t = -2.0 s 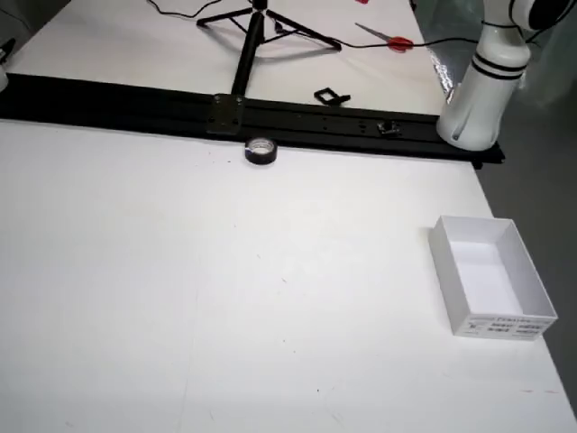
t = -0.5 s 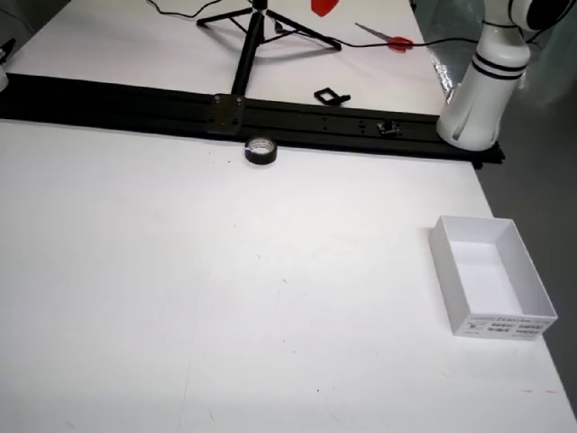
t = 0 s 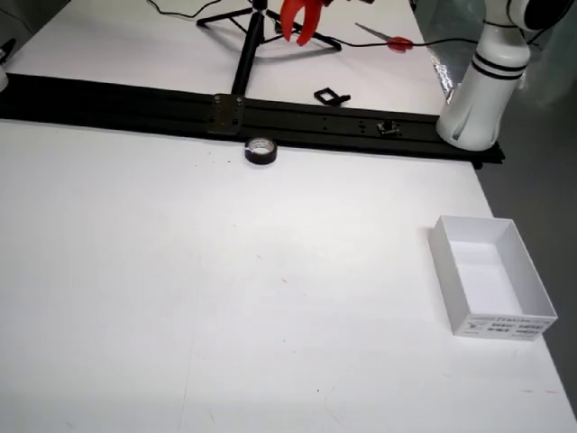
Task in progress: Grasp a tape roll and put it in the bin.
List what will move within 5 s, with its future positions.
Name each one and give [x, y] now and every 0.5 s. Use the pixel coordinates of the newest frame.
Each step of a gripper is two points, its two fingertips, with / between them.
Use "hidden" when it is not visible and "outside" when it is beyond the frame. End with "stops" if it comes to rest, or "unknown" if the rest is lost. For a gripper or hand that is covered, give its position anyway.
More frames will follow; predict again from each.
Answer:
black tape roll: [261, 151] [261, 151] [261, 151] [261, 151] [261, 151] [261, 151] [259, 151] [254, 151] [251, 151] [254, 150] [298, 169]
gripper: [286, 28]/[306, 35] [265, 62]/[288, 68] [259, 84]/[297, 91] [255, 98]/[293, 105] [251, 109]/[288, 115] [251, 121]/[285, 127] [251, 131]/[282, 136] [255, 139]/[278, 143] [266, 143]/[267, 143] [264, 136]/[265, 136] [299, 155]/[300, 155]

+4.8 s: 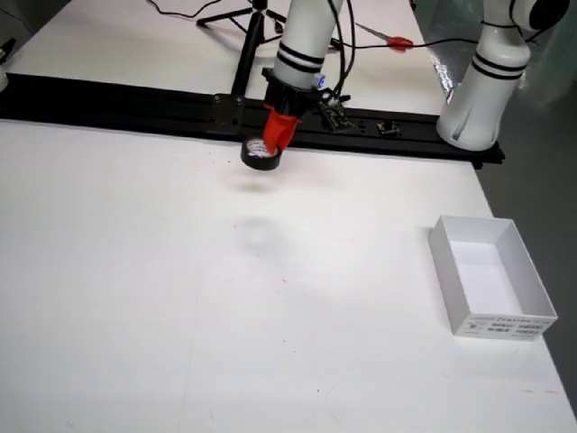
black tape roll: [261, 153] [354, 193] [421, 223] [447, 236] [474, 250] [489, 258] [486, 258] stops
gripper: [278, 143]/[279, 143] [347, 179]/[348, 178] [450, 202]/[450, 201] [496, 203]/[495, 202] [499, 209]/[499, 208] [516, 228]/[482, 206] [472, 216]/[472, 216] [412, 177]/[412, 177] [353, 108]/[353, 108] [318, 51]/[319, 52] [317, 4]/[323, 7]

